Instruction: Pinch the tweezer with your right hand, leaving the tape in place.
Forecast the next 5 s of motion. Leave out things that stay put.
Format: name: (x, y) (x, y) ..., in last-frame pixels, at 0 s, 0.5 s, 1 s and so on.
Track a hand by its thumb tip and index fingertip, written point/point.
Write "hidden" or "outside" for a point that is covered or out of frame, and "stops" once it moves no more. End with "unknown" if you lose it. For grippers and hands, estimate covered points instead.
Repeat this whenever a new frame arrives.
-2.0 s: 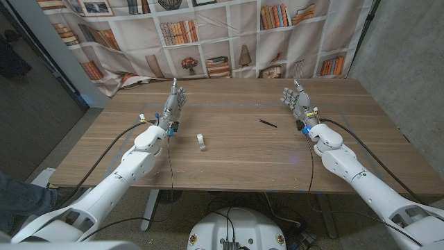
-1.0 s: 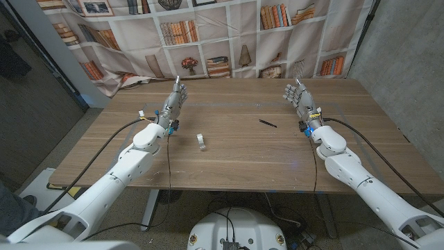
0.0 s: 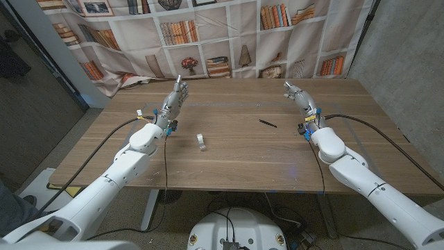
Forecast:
left robot hand: (180, 76)/(185, 83) (181, 77)/(187, 84) (182, 77)/(188, 84) (182, 78)/(186, 84) (182, 79)/(186, 84) (186, 80)/(188, 84) (190, 83)/(190, 85) stops
right robot hand: (286, 82)/(284, 85) (282, 85)/(284, 86) (278, 89)/(283, 87) (275, 94)/(282, 89) (274, 99)/(280, 92) (272, 104)/(277, 96) (270, 109)/(274, 99) (267, 113)/(272, 103) (265, 117)/(271, 106) (264, 121)/(270, 110) (264, 123)/(269, 113)

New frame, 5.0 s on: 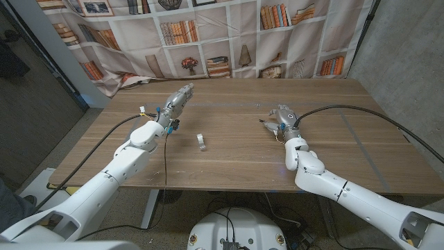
black tweezers: (268, 123) (268, 123) (268, 123) (268, 123) (268, 123) (268, 123) (269, 123) (270, 120) (272, 115) (273, 109) (274, 103)
right robot hand: (264, 123)/(269, 113) (263, 124)/(268, 115) (263, 125)/(268, 117) (263, 126)/(268, 119) (264, 125)/(268, 120) (265, 124)/(268, 122) (267, 123)/(269, 121) (268, 119)/(270, 117) (269, 115)/(271, 112) (271, 108)/(273, 105) (272, 103)/(274, 100)

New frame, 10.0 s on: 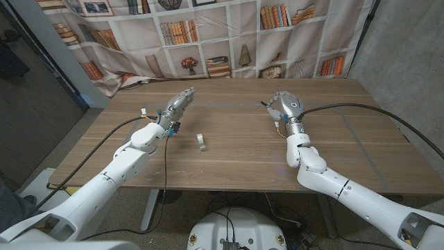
black tweezers: (269, 107) (267, 112) (267, 115) (267, 117) stops
right robot hand: (267, 107)/(269, 104) (265, 112)/(267, 109) (264, 115)/(267, 113) (265, 118)/(266, 115) (266, 121)/(268, 118) (266, 121)/(268, 118) (266, 120)/(268, 115) (266, 112)/(268, 105) (268, 96)/(271, 90) (276, 85)/(278, 84) (284, 81)/(282, 85)

